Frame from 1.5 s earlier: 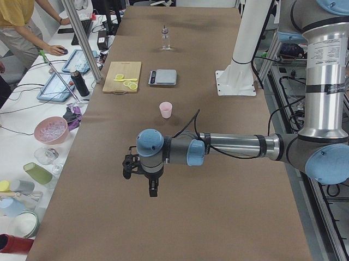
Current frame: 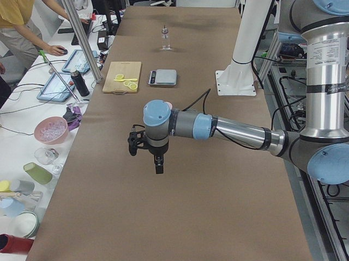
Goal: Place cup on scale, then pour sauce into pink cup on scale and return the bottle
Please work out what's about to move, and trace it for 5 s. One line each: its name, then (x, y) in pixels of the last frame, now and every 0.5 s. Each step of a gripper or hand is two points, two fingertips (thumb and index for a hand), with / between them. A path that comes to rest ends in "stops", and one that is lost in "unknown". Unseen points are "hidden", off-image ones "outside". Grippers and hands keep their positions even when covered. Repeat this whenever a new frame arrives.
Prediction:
human hand on the left: (61, 48)/(67, 50) (61, 48)/(67, 50) (61, 48)/(67, 50) (61, 48)/(67, 50) (60, 48)/(65, 48) (58, 47)/(63, 47) (57, 46)/(61, 45) (49, 43)/(52, 44) (40, 41)/(41, 44) stops
human hand on the right: (85, 23)/(89, 22) (81, 23)/(85, 22) (77, 23)/(81, 22) (72, 23)/(77, 22) (71, 24)/(76, 23) (69, 25)/(74, 23) (67, 25)/(73, 23) outside outside outside outside
robot's left gripper: (158, 168)/(157, 150) (151, 147)/(152, 132) (153, 131)/(154, 118) (162, 120)/(162, 107) (164, 115)/(164, 103) (164, 114)/(164, 103) (164, 115)/(164, 104) (166, 117)/(166, 107) (168, 116)/(168, 108) stops
robot's right gripper: (172, 6)/(173, 2) (172, 6)/(173, 2) (172, 6)/(173, 2) (171, 7)/(173, 2) (170, 8)/(169, 4) (172, 10)/(169, 8) (173, 14)/(169, 12) (167, 14)/(163, 12) (163, 15)/(160, 12) (166, 19)/(163, 17) (166, 19)/(162, 18)

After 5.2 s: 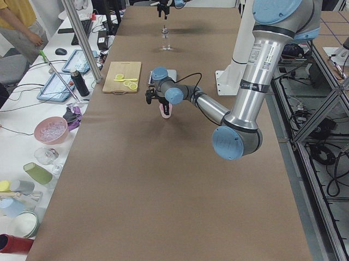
pink cup: (166, 110) (166, 106) (166, 102) (167, 99) (167, 90) (166, 82) (166, 74) stops
human hand on the left: (41, 40)/(41, 46) (45, 34)/(47, 40) (50, 29)/(52, 34) (54, 23)/(57, 28) (59, 24)/(60, 30) (61, 23)/(59, 29) (55, 10)/(53, 14) outside outside outside outside
robot's left gripper: (168, 116)/(168, 111) (168, 115)/(168, 113) (168, 111)/(168, 111) (168, 103)/(168, 102) (167, 93)/(167, 92) (166, 84)/(166, 84) (165, 77)/(165, 77) stops
robot's right gripper: (165, 20)/(160, 18) (164, 22)/(157, 19) (164, 24)/(156, 22) (166, 29)/(158, 27) (169, 33)/(160, 31) (170, 34)/(161, 33) (169, 35)/(160, 34) (168, 37)/(160, 35) (169, 40)/(160, 38) (169, 41)/(161, 40) (168, 42)/(162, 41)

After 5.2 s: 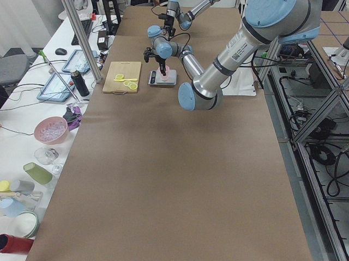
clear glass sauce bottle: (166, 39) hidden hidden hidden hidden (152, 40) (156, 46) (158, 47) (160, 47) (162, 49) (166, 51)
robot's left gripper: (165, 76)/(165, 73) (165, 75)/(165, 70) (164, 73)/(164, 68) (162, 76)/(162, 71) (154, 94)/(154, 88) (146, 123)/(147, 112) (144, 142)/(146, 128) (148, 154)/(150, 138) (152, 161)/(154, 145) (154, 171)/(156, 154) (156, 175)/(157, 157)
robot's right gripper: (168, 42)/(162, 41) (168, 42)/(162, 41) (165, 41)/(159, 39) (160, 41)/(154, 40) (157, 41)/(151, 39) (154, 43)/(148, 41) (158, 50)/(151, 47) (162, 50)/(155, 48) (162, 50)/(155, 48) (165, 52)/(158, 49) (168, 55)/(161, 51)

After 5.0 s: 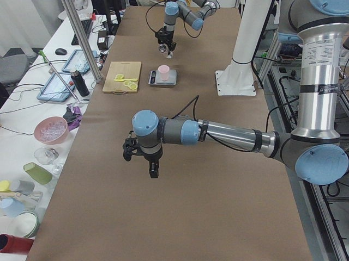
robot's left gripper: (156, 175)/(157, 158) (157, 175)/(157, 157) (156, 179)/(157, 160) (156, 180)/(157, 160) (156, 180)/(157, 161) (159, 182)/(160, 163) stops
robot's right gripper: (168, 55)/(162, 51) (167, 58)/(160, 54) (166, 60)/(159, 56) (169, 60)/(162, 56) (174, 60)/(167, 56) (176, 59)/(169, 55) (175, 59)/(168, 54) (172, 59)/(165, 55) (170, 59)/(163, 54) stops

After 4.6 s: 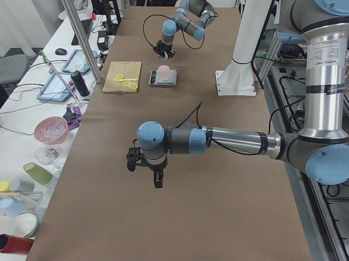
robot's left gripper: (160, 184)/(161, 164) (159, 184)/(160, 164) (159, 184)/(160, 165) (159, 185)/(160, 165) (158, 185)/(159, 165) (151, 182)/(152, 162) stops

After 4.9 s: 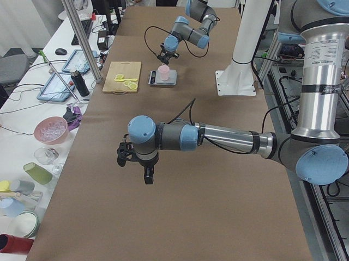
clear glass sauce bottle: (167, 58) (168, 58) (168, 58) (166, 57) (165, 55) (163, 50) (162, 45) (161, 40) (161, 33) (161, 29) (162, 25)
robot's left gripper: (151, 181)/(152, 161) (153, 183)/(154, 164) (154, 184)/(155, 164) stops
robot's right gripper: (173, 56)/(166, 52) (173, 57)/(167, 52) (174, 57)/(167, 52) (172, 57)/(166, 52) (170, 56)/(163, 51) (168, 55)/(161, 50) (165, 52)/(159, 46) (164, 45)/(157, 40) (164, 37)/(157, 32) (164, 33)/(157, 29) (165, 29)/(158, 26)

